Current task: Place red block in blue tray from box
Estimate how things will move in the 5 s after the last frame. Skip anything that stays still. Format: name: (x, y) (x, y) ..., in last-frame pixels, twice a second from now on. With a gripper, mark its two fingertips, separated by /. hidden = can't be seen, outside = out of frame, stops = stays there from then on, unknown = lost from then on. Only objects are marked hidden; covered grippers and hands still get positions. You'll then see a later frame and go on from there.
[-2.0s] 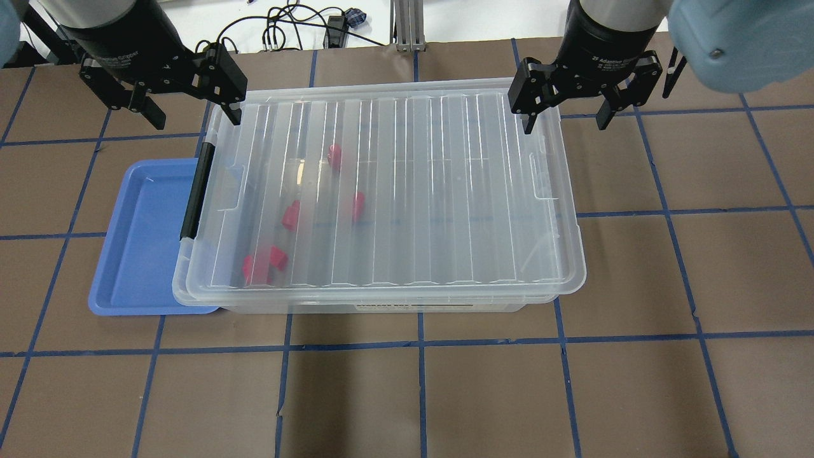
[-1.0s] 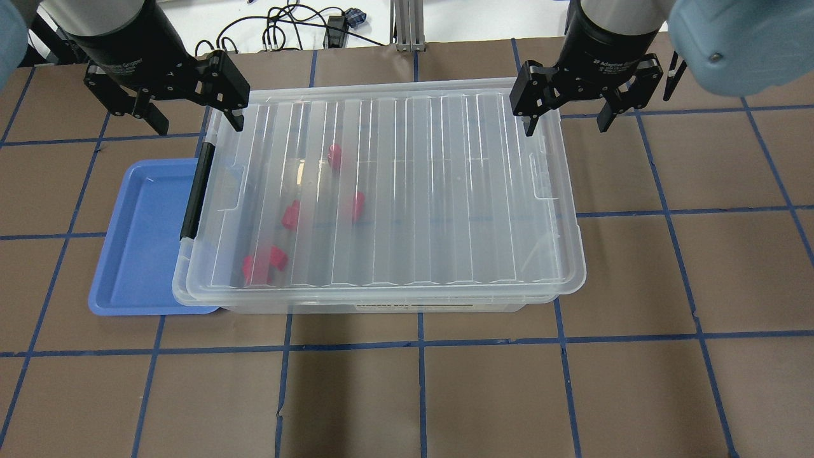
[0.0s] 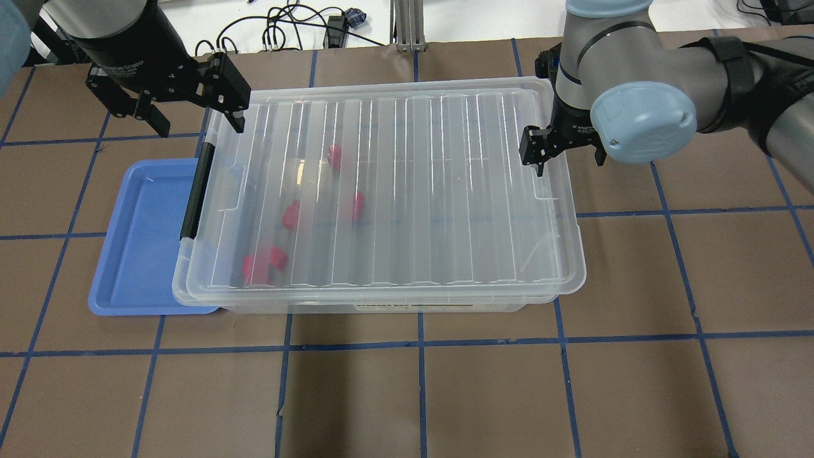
clear plastic box lid: (383, 188) (389, 188) (438, 185) (474, 182) (496, 182) (514, 182) stops
robot's left gripper: (171, 131)/(239, 126) (170, 130)/(238, 126) (170, 130)/(238, 125) (170, 129)/(239, 124) (170, 129)/(238, 124) (173, 128)/(240, 124) (197, 143)/(258, 139) (237, 166)/(287, 165) (256, 182)/(302, 179) (264, 193)/(308, 189) (268, 208)/(311, 204)
robot's right gripper: (541, 170)/(596, 161) (562, 169)/(617, 157) (605, 165)/(663, 154) (640, 161)/(701, 153) (666, 158)/(728, 151) (686, 156)/(750, 149) (664, 105)/(728, 103) (585, 95)/(651, 94) (577, 111)/(644, 109) stops

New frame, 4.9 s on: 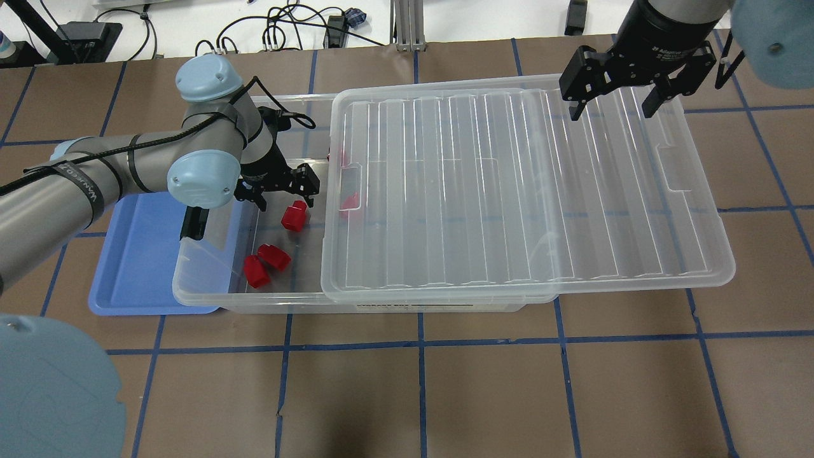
clear plastic box lid: (518, 182) (518, 182) (518, 182) (518, 182) (518, 182) (518, 182) (518, 182) (518, 182) (518, 182) (504, 182) (484, 183)
red block: (294, 216) (294, 216) (293, 216) (244, 195) (195, 173) (152, 170) (149, 212) (157, 229) (164, 232) stops
robot's left gripper: (267, 206)/(310, 202) (270, 216)/(312, 211) (280, 212)/(307, 209) (279, 185)/(295, 183) (222, 151)/(241, 147) (133, 175)/(150, 170) (139, 212)/(154, 208) (138, 214)/(163, 209) (114, 167)/(165, 160) (155, 130)/(219, 124) (171, 131)/(239, 127)
robot's right gripper: (575, 114)/(642, 112) (576, 114)/(642, 112) (575, 114)/(641, 112) (575, 114)/(641, 112) (574, 112)/(641, 110) (577, 112)/(644, 110) (679, 99)/(746, 100) (768, 143)/outside (742, 177)/(799, 173) (721, 177)/(776, 174) (687, 180)/(741, 181)

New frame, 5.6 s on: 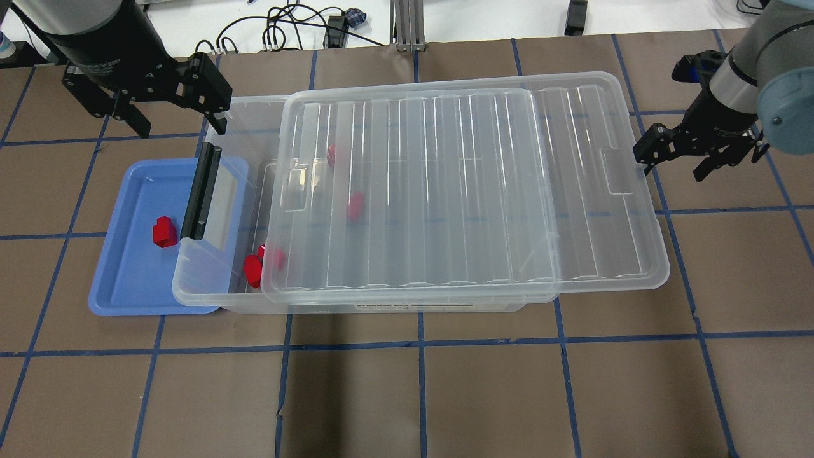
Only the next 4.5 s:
clear plastic box lid: (458, 184) (424, 186) (391, 188) stops
robot's right gripper: (641, 174)/(694, 176) (606, 170)/(659, 170) (579, 172)/(631, 168) (595, 147)/(653, 141) (596, 146)/(664, 138) (571, 148)/(640, 146) (562, 147)/(631, 144) stops

